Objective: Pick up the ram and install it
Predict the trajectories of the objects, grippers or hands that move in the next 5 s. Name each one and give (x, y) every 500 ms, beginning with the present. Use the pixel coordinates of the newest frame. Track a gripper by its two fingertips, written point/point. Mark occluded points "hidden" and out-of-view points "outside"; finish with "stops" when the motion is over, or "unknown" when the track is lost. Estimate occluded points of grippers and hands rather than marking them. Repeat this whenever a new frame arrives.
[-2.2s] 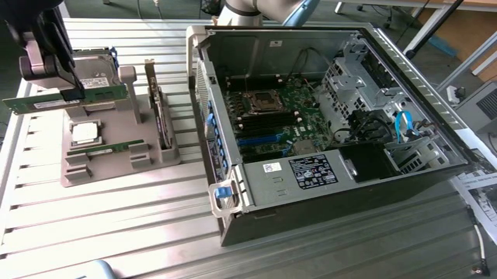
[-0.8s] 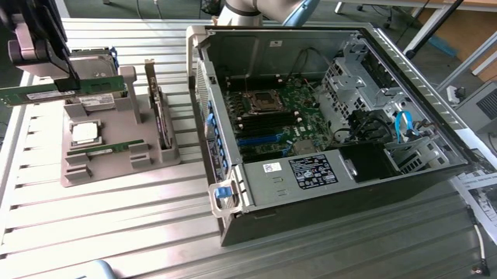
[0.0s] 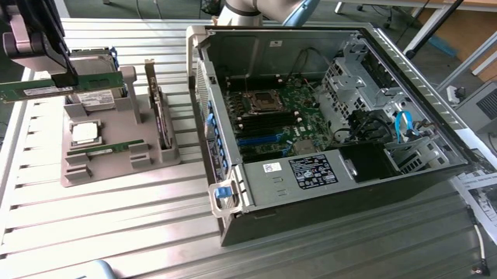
green RAM stick: (57, 87) (57, 85) (58, 84) (60, 84) (64, 84) (70, 83) (76, 83) (82, 83) (87, 82) (92, 82) (96, 82)
gripper: (52, 95)/(51, 96) (50, 92)/(49, 94) (50, 92)/(49, 94) (52, 92)/(51, 94) (55, 92)/(54, 94) (60, 93)/(59, 94) (64, 93)/(63, 94) (68, 93)/(68, 94) (73, 93)/(72, 95) (77, 93)/(76, 95) (81, 93)/(80, 95)

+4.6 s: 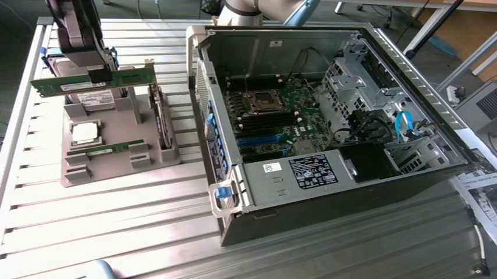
green RAM stick: (93, 82) (97, 82) (102, 81) (106, 81) (110, 81) (115, 81) (119, 81) (123, 80) (127, 80) (132, 80) (136, 80)
gripper: (78, 93)/(77, 95) (82, 93)/(81, 95) (85, 93)/(85, 95) (89, 94)/(88, 95) (92, 94)/(92, 95) (96, 94)/(95, 95) (99, 94)/(98, 95) (102, 94)/(102, 96) (106, 94)/(105, 96) (109, 94)/(109, 96) (114, 94)/(114, 96)

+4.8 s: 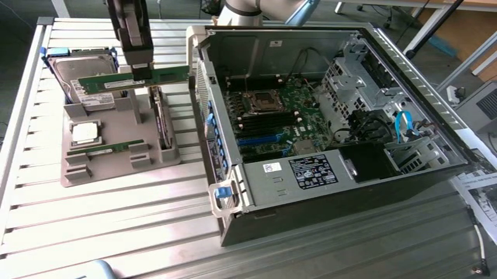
green RAM stick: (134, 80) (139, 80) (144, 79) (148, 79) (153, 79) (157, 79) (160, 79) (163, 78) (167, 78) (171, 78) (175, 78)
gripper: (112, 94)/(112, 96) (116, 95)/(116, 96) (120, 95)/(120, 96) (125, 95)/(124, 96) (129, 95)/(128, 96) (132, 95)/(132, 97) (135, 95)/(135, 97) (139, 95)/(138, 97) (142, 95)/(142, 97) (145, 95)/(145, 97) (149, 96)/(149, 97)

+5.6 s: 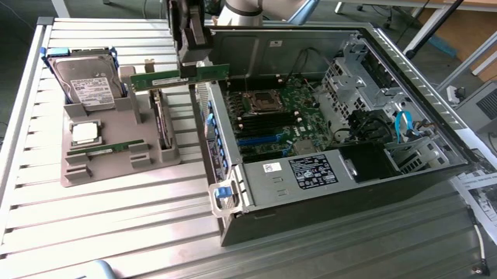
green RAM stick: (180, 78) (184, 78) (188, 77) (193, 77) (197, 77) (202, 77) (205, 76) (209, 76) (213, 76) (217, 76) (221, 76)
gripper: (153, 96)/(153, 97) (157, 96)/(156, 97) (162, 96)/(161, 98) (165, 96)/(165, 98) (169, 96)/(169, 98) (174, 96)/(174, 98) (177, 97)/(177, 98) (181, 97)/(181, 98) (185, 97)/(185, 98) (189, 97)/(189, 99) (193, 97)/(193, 99)

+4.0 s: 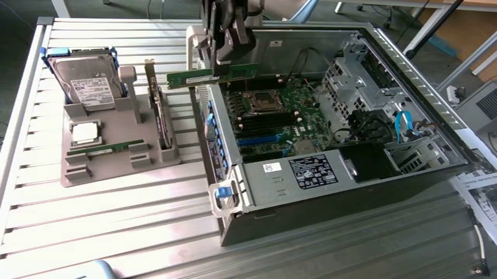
green RAM stick: (213, 76) (217, 76) (221, 76) (224, 75) (228, 75) (233, 75) (237, 75) (241, 74) (245, 74) (249, 74) (254, 74)
gripper: (185, 97)/(185, 98) (189, 97)/(189, 99) (193, 97)/(193, 99) (197, 97)/(197, 99) (201, 97)/(201, 99) (205, 98)/(205, 99) (209, 98)/(209, 99) (214, 98)/(214, 99) (218, 98)/(218, 100) (223, 98)/(223, 100) (228, 98)/(228, 100)

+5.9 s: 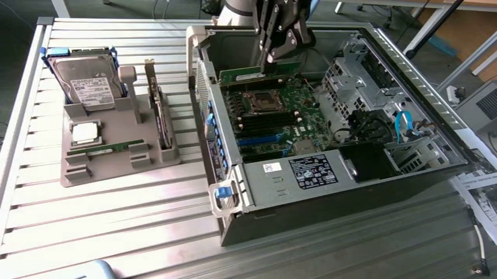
green RAM stick: (260, 74) (263, 74) (267, 74) (273, 74) (276, 73) (279, 73) (282, 73) (285, 73) (289, 73) (292, 73) (296, 73)
gripper: (236, 99)/(236, 100) (239, 99)/(240, 100) (243, 99)/(244, 101) (250, 99)/(250, 101) (254, 99)/(254, 101) (257, 100)/(257, 101) (261, 100)/(261, 101) (264, 100)/(265, 101) (268, 100)/(268, 102) (272, 100)/(273, 102) (277, 100)/(278, 102)

